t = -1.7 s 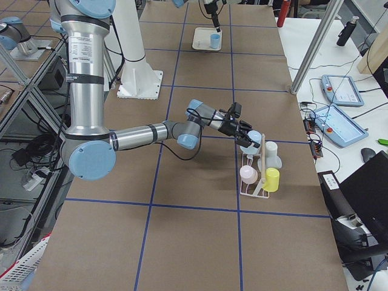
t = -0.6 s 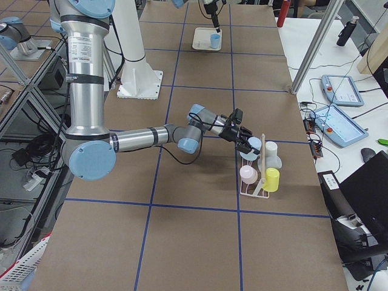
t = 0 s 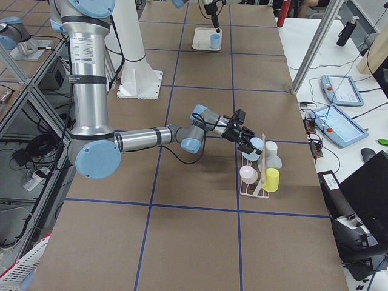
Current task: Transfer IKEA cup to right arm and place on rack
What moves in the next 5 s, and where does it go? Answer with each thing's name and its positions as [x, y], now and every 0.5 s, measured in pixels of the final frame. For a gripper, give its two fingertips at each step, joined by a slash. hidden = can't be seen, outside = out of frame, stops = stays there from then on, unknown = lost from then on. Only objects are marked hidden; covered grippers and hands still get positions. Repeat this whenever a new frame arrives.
light blue cup: [253, 149] [250, 154] [248, 159] stops
robot's left gripper: [218, 27]/[219, 32] [218, 27]/[219, 32] [218, 27]/[219, 32] [220, 23]/[221, 28] [223, 19]/[223, 25] [221, 21]/[220, 28] [218, 25]/[217, 32] [218, 28]/[217, 35] [217, 30]/[216, 36] [215, 32]/[215, 38] [214, 37]/[214, 38]
robot's right gripper: [261, 144]/[261, 153] [261, 144]/[261, 155] [263, 142]/[262, 155] [265, 120]/[265, 136] [257, 98]/[256, 116] [246, 76]/[244, 94] [241, 68]/[238, 85] stops

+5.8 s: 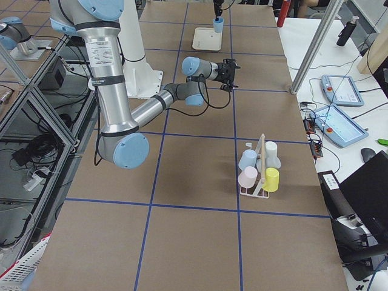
light blue cup: [218, 25] [227, 21] [231, 26] [229, 27] [224, 25] [219, 24] [220, 29] [220, 34] [220, 38] stops
robot's left gripper: [216, 21]/[216, 21] [224, 17]/[224, 17] [229, 25]/[229, 25] [225, 25]/[225, 25] [219, 23]/[219, 23] [215, 28]/[215, 28] [217, 35]/[217, 34] [216, 37]/[216, 36] [212, 41]/[213, 41] stops
robot's right gripper: [239, 69]/[237, 86] [239, 64]/[236, 82] [238, 52]/[233, 69] [230, 41]/[225, 58] [227, 30]/[222, 47] [227, 28]/[221, 44] [225, 29]/[220, 45] [224, 30]/[219, 46] stops

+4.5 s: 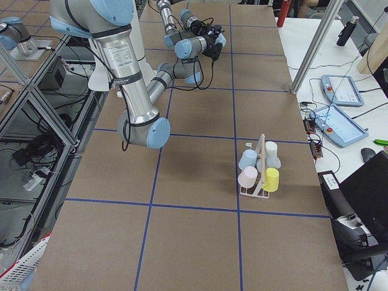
light blue cup: [219, 39] [221, 40] [222, 41] [225, 43] [238, 61] [251, 78] [254, 93] [255, 108] [256, 122] [254, 127] [252, 131]
robot's left gripper: [211, 42]/[212, 42] [210, 43]/[211, 42] [208, 44]/[212, 37] [206, 45]/[213, 31] [208, 49]/[212, 35] [216, 54]/[215, 47] [224, 50]/[223, 49] [225, 40]/[224, 42] [225, 31]/[225, 35] stops
robot's right gripper: [223, 31]/[218, 47] [223, 31]/[218, 47] [223, 33]/[219, 45] [228, 35]/[224, 47] [242, 48]/[240, 61] [254, 72]/[253, 85] [266, 84]/[265, 96] [271, 102]/[269, 112] [265, 116]/[263, 125] [262, 123]/[260, 132] [259, 126]/[257, 135]

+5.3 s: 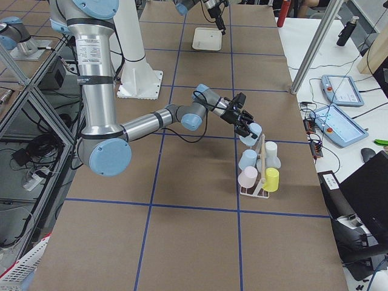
light blue cup: [251, 134] [251, 136] [250, 137] [250, 139] [249, 141] [249, 142] [249, 144] [248, 146] stops
robot's left gripper: [225, 30]/[224, 34] [225, 30]/[224, 34] [225, 30]/[224, 34] [225, 30]/[224, 35] [225, 30]/[224, 35] [225, 30]/[224, 35] [225, 31]/[224, 35] [225, 30]/[224, 34] [230, 19]/[228, 26] [232, 4]/[227, 12] outside/[223, 2]
robot's right gripper: [259, 129]/[257, 137] [259, 131]/[257, 140] [258, 134]/[257, 142] [257, 135]/[256, 143] [257, 136]/[255, 144] [257, 138]/[255, 146] [256, 137]/[253, 148] [256, 124]/[254, 136] [258, 125]/[259, 136] [250, 146]/[256, 159] [231, 152]/[237, 170]

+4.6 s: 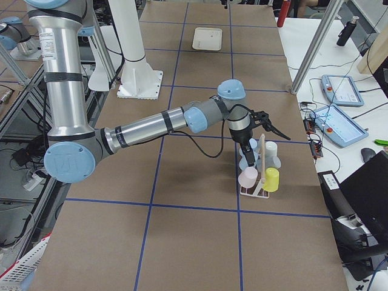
robot's left gripper: [231, 2]/[226, 9] outside/[222, 1] outside outside outside stops
robot's right gripper: [246, 149]/[253, 164] [228, 152]/[234, 171] [226, 164]/[232, 183] [222, 169]/[225, 189] [221, 168]/[223, 189] [222, 169]/[224, 190] [219, 177]/[219, 198] [217, 185]/[218, 207] stops

